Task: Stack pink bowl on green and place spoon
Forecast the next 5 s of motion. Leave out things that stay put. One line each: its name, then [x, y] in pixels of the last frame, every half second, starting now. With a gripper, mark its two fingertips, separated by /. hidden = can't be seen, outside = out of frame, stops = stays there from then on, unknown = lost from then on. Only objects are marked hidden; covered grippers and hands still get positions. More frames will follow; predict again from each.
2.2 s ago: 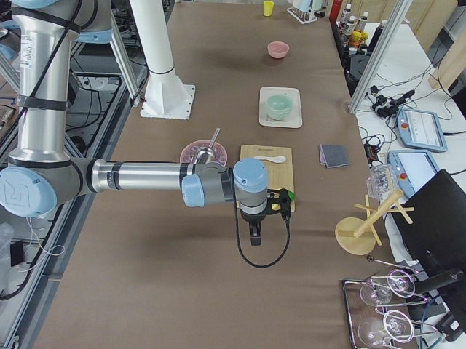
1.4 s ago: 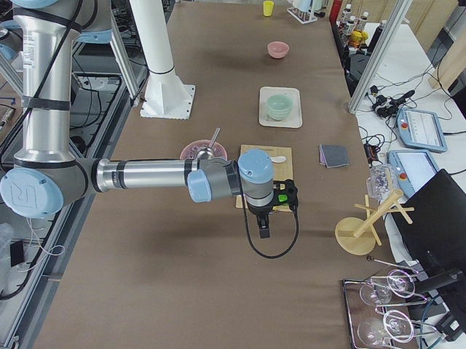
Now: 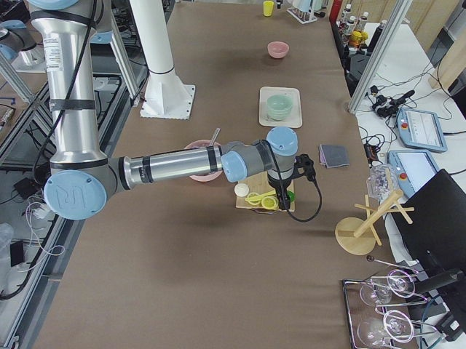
small pink bowl: [278, 49] [278, 49] [278, 49] [279, 49] [281, 49] [283, 50] [282, 61] [282, 73] [281, 84] [281, 91] [280, 97]
robot's left gripper: [278, 4]/[276, 9] [277, 24]/[275, 30] [275, 39]/[273, 45] [274, 45]/[273, 48] [275, 44]/[275, 45] [281, 45]/[281, 45] [286, 45]/[286, 45] [275, 63]/[275, 63] [275, 80]/[275, 80] [273, 88]/[273, 89] [275, 92]/[275, 92]

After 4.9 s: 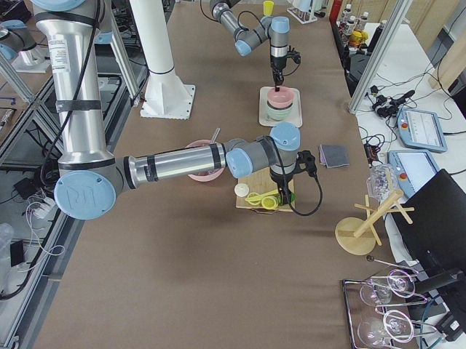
robot's left gripper: [274, 92]/[274, 92] [276, 94]/[276, 94] [273, 96]/[273, 97] [273, 97]/[273, 97] [274, 96]/[275, 98] [277, 83]/[279, 89] [283, 51]/[283, 55] [283, 22]/[280, 25] [279, 5]/[276, 9] stops
robot's right gripper: [276, 180]/[283, 201] [276, 181]/[283, 202] [276, 181]/[283, 202] [276, 181]/[283, 202] [276, 181]/[283, 202] [278, 177]/[285, 198] [281, 163]/[285, 182] [277, 151]/[276, 168] [268, 148]/[266, 163] [263, 152]/[262, 161] [262, 154]/[261, 162]

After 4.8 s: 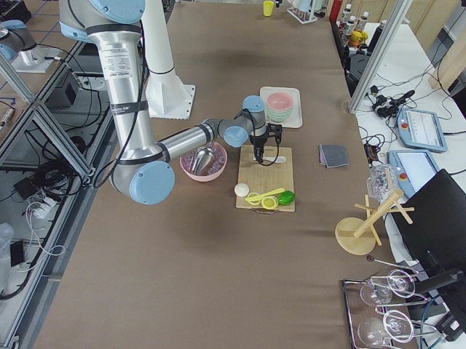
white spoon: [272, 159] [272, 159] [277, 147] [286, 124] [293, 105] [289, 99] [285, 94] [282, 95] [280, 100] [277, 101] [274, 102]
robot's right gripper: [262, 153]/[261, 162] [262, 155]/[261, 162] [262, 153]/[262, 156] [275, 126]/[275, 129] [282, 99]/[282, 102] [280, 90]/[279, 92] [275, 91]/[274, 93] [272, 94]/[271, 96] [271, 98]/[271, 100] [272, 99]/[270, 104] [278, 98]/[275, 108]

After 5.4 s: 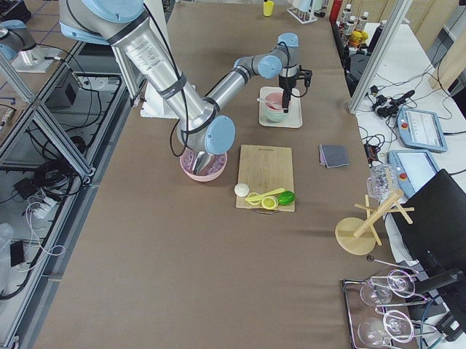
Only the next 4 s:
robot's left gripper: outside/[262, 2] outside stops
robot's right gripper: [288, 101]/[286, 113] [302, 122]/[302, 137] [295, 175]/[298, 195] [268, 221]/[268, 247] [242, 233]/[238, 261] [244, 227]/[239, 254] [248, 222]/[243, 248] stops

